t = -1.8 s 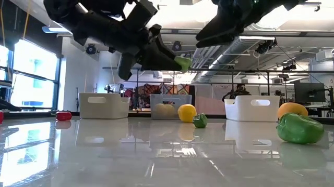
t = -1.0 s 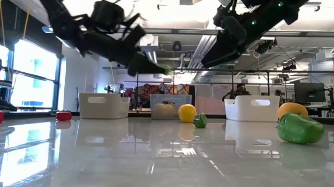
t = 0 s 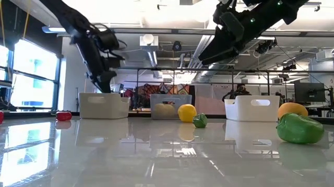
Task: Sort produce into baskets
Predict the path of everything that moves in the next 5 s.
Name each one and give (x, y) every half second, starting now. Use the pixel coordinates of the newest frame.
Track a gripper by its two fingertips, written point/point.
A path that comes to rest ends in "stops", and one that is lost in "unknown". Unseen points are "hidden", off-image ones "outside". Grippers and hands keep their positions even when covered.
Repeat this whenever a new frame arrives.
robot's left gripper: (108, 95)/(109, 96) (111, 98)/(113, 99) (124, 83)/(125, 84) (103, 57)/(99, 56) (12, 61)/(6, 59) outside outside outside outside outside outside

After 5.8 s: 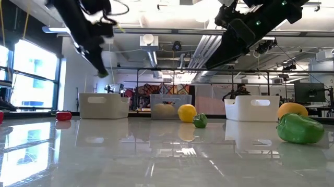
yellow lemon: (187, 113) (187, 113) (187, 113) (187, 113) (187, 113) (188, 113) (186, 111) (182, 108) (178, 104) (176, 105) (176, 107)
robot's left gripper: (103, 73)/(103, 73) (112, 97)/(112, 97) (114, 101)/(116, 101) (122, 88)/(125, 88) (121, 60)/(124, 58) (120, 58)/(123, 56) (120, 58)/(123, 57) (120, 58)/(123, 57) (120, 58)/(123, 57) (120, 58)/(123, 57) (119, 62)/(121, 61)
robot's right gripper: (206, 66)/(207, 68) (205, 65)/(206, 68) (205, 65)/(206, 68) (201, 68)/(204, 72) (187, 90)/(201, 95) (178, 107)/(194, 106) (182, 115)/(193, 113) (161, 81)/(171, 83) (169, 91)/(178, 92) (171, 103)/(180, 104) (168, 102)/(181, 102)

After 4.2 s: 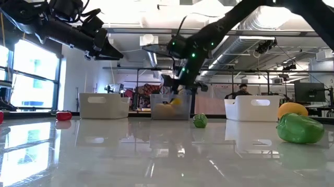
yellow lemon: (176, 103) (176, 106) (176, 108) stops
small red pepper: (63, 116) (63, 116) (63, 116) (63, 116) (63, 116) (60, 116) (56, 115) stops
robot's left gripper: (120, 58)/(123, 57) (120, 59)/(123, 58) (119, 62)/(121, 61) (119, 62)/(121, 61) (110, 73)/(110, 73) (84, 95)/(85, 96) (65, 111)/(66, 113) (61, 115)/(62, 116) (70, 109)/(70, 109) (64, 103)/(57, 105) (58, 102)/(47, 104)
robot's right gripper: (171, 101)/(179, 102) (170, 103)/(181, 104) (167, 85)/(176, 84) (165, 76)/(165, 76) (172, 83)/(172, 83) (182, 73)/(182, 73) stops

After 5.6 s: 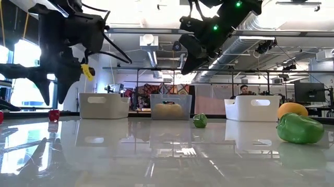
small red pepper: (54, 115) (59, 115) (65, 114) (123, 84) (163, 51) (164, 52) (163, 51) (169, 51) (194, 66) (220, 81) (240, 93)
robot's left gripper: (60, 102)/(50, 104) (59, 111)/(46, 113) (57, 114)/(55, 114) (132, 83)/(131, 82) (163, 51)/(163, 50) (164, 56)/(163, 55) (163, 52)/(163, 51) (164, 50)/(163, 50) (164, 60)/(162, 58) stops
robot's right gripper: (183, 74)/(183, 74) (183, 74)/(183, 74) (185, 75)/(185, 75) (185, 69)/(185, 69) (172, 59)/(172, 59) (170, 51)/(173, 52) (165, 48)/(170, 50) (164, 46)/(167, 47) (168, 44)/(168, 45) (218, 64)/(218, 64) (241, 96)/(242, 96)

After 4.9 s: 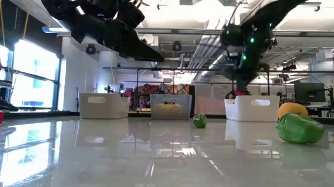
small green pepper: (200, 121) (200, 121) (200, 121) (200, 121) (200, 121) (200, 121) (198, 121) (163, 116) (125, 117) stops
robot's left gripper: (163, 60)/(160, 58) (163, 60)/(160, 58) (161, 63)/(160, 62) (149, 67)/(147, 66) (145, 61)/(143, 60) (142, 61)/(141, 61) (129, 69)/(128, 68) (117, 68)/(116, 68) (115, 70)/(114, 69) (113, 62)/(113, 62) (113, 59)/(113, 59)
robot's right gripper: (239, 91)/(240, 90) (245, 110)/(246, 109) (240, 102)/(246, 99) (213, 85)/(217, 84) (206, 85)/(207, 86) (202, 111)/(204, 109) (198, 121)/(200, 118) (198, 119)/(198, 118) (178, 103)/(180, 102) (149, 77)/(157, 80) (123, 98)/(134, 97)

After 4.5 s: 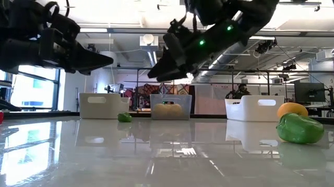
small green pepper: (125, 117) (125, 117) (125, 117) (123, 114) (111, 89) (112, 91) hidden hidden hidden hidden hidden
robot's left gripper: (113, 62)/(113, 62) (113, 59)/(113, 59) (110, 59)/(110, 59) (103, 65)/(103, 65) (97, 56)/(97, 56) (96, 55)/(96, 55) (96, 54)/(95, 54) (95, 53)/(95, 53) (95, 54)/(95, 54) stops
robot's right gripper: (149, 77)/(157, 80) (123, 98)/(134, 97) (120, 119)/(131, 116) (122, 115)/(126, 114) (110, 82)/(111, 82) (112, 92)/(114, 92) (111, 92)/(120, 91) (118, 79)/(119, 79) (116, 86)/(116, 86) (159, 66)/(159, 66) (246, 79)/(247, 79)

